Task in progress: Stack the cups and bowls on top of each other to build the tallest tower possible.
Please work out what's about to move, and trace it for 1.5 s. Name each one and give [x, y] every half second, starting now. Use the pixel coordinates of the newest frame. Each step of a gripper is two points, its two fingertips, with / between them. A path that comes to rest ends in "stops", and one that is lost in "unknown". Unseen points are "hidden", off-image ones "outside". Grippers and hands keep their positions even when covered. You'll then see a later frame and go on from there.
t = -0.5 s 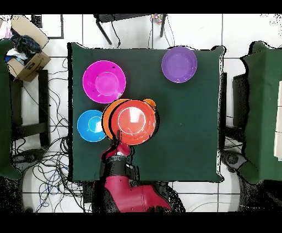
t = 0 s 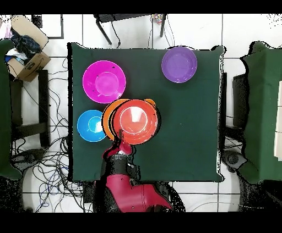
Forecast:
red-orange bowl: [135, 122] [132, 123] [133, 124] [145, 128]
gripper: [118, 131]/[118, 131] [115, 133]/[115, 133] [112, 135]/[116, 131] [112, 130]/[118, 126]

